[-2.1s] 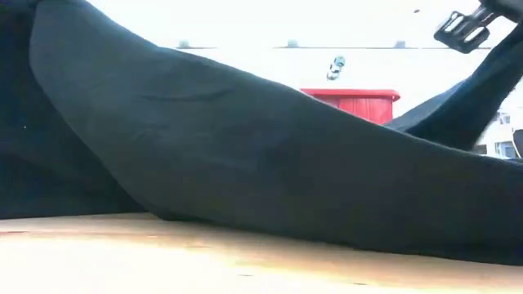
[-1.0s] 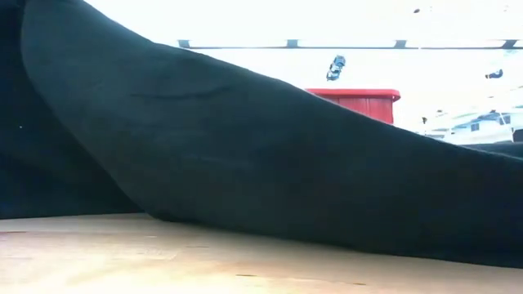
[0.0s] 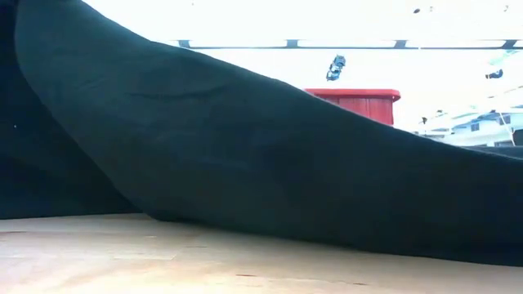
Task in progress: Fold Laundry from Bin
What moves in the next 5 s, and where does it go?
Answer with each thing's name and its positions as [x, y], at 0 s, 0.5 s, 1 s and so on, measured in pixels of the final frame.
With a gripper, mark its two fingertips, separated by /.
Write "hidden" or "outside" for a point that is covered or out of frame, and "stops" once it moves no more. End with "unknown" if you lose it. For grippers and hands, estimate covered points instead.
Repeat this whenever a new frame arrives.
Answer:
black t-shirt: [212, 151] [244, 127] [263, 112] [263, 108] [290, 91] [298, 102] [269, 113] [240, 124] [215, 133] [202, 146] [198, 158]
robot's left gripper: outside outside outside outside outside outside [70, 3]/[68, 2] outside outside outside outside
robot's right gripper: outside outside outside outside outside [435, 2]/[434, 4] outside outside outside outside outside/[461, 78]

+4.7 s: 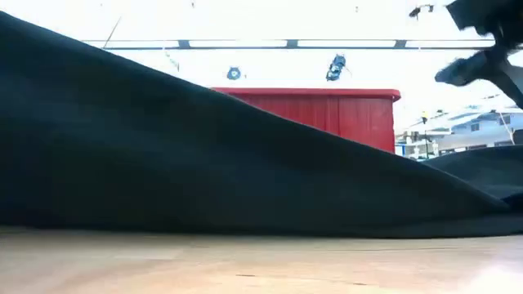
black t-shirt: [196, 157] [200, 159] [200, 161] [249, 162] [258, 132] [238, 142] [230, 169] [253, 215] [261, 226] stops
robot's right gripper: outside outside/[454, 130] outside/[480, 203] outside outside outside outside outside/[488, 107] [495, 83]/[442, 108] [418, 153]/[408, 158] [396, 163]/[400, 163]

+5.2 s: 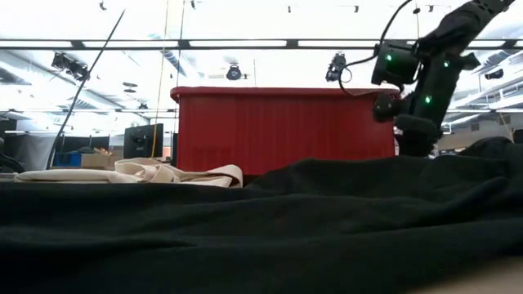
black t-shirt: [261, 226] [261, 226] [245, 224] [244, 222] [244, 221] [241, 218] [238, 214] stops
robot's left gripper: outside outside outside [32, 195]/[24, 214] outside outside outside outside [135, 155]/[143, 147] [88, 213]/[92, 220] [83, 214]/[86, 222]
robot's right gripper: [399, 179]/[403, 178] [403, 197]/[404, 197] [423, 170]/[424, 170] [416, 171]/[417, 171] [425, 173]/[426, 173] [436, 170]/[437, 170] [396, 136]/[404, 136] [396, 113]/[405, 127] outside outside outside

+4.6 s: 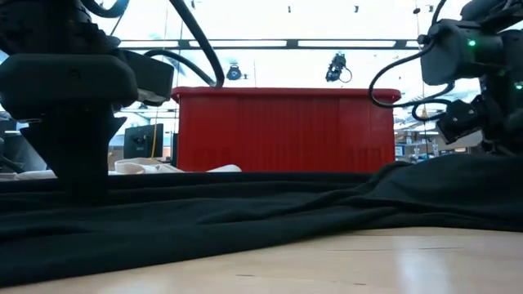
black t-shirt: [237, 212] [238, 210] [240, 208] [241, 206] [241, 206] [241, 206] [242, 206] [243, 207] [244, 207] [245, 207] [247, 206]
robot's left gripper: [89, 212]/[93, 220] [74, 214]/[76, 222] outside [25, 214]/[19, 226] [63, 168]/[60, 171] [105, 143]/[110, 136] [231, 66]/[243, 28] [273, 90]/[290, 62] [250, 110]/[267, 86] [233, 119]/[247, 95] [219, 126]/[232, 104]
robot's right gripper: outside outside outside outside [520, 136]/[490, 147] outside outside outside outside outside outside

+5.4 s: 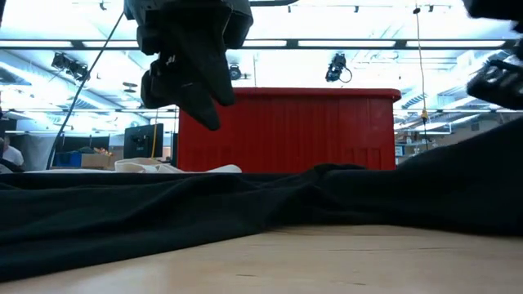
black t-shirt: [249, 205] [246, 199] [229, 208] [225, 212] [225, 212] [225, 212] [223, 212] [218, 213] [210, 215] [213, 220] [217, 224]
robot's left gripper: [214, 126]/[226, 101] [255, 85]/[270, 45] [306, 55]/[324, 22] [257, 107]/[274, 85] [148, 142]/[151, 131] [58, 190]/[51, 202] outside outside outside [10, 207]/outside [24, 205]/[15, 217]
robot's right gripper: outside [355, 50]/[355, 50] [290, 91]/[291, 93] [369, 84]/[361, 103] outside outside outside outside outside outside/[515, 137] [324, 131]/[325, 143]

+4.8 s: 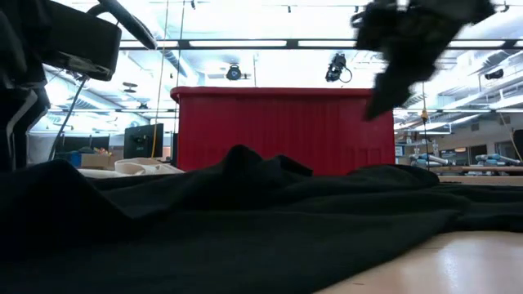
black t-shirt: [217, 224] [217, 224] [217, 224] [244, 203] [268, 188] [274, 189] [256, 213] [248, 217] [233, 217] [224, 218] [217, 218]
robot's left gripper: [16, 206]/[4, 218] [34, 204]/[26, 216] [24, 203]/[11, 217] [21, 199]/[7, 214] [8, 202]/outside outside [2, 172]/outside [39, 171]/[29, 175] outside outside outside
robot's right gripper: [364, 111]/[360, 122] [288, 161]/[294, 171] [292, 162]/[292, 163] [415, 73]/[415, 74] outside outside outside [461, 163]/[453, 163] [401, 199]/[400, 195] [363, 165]/[368, 163] [405, 156]/[404, 159]

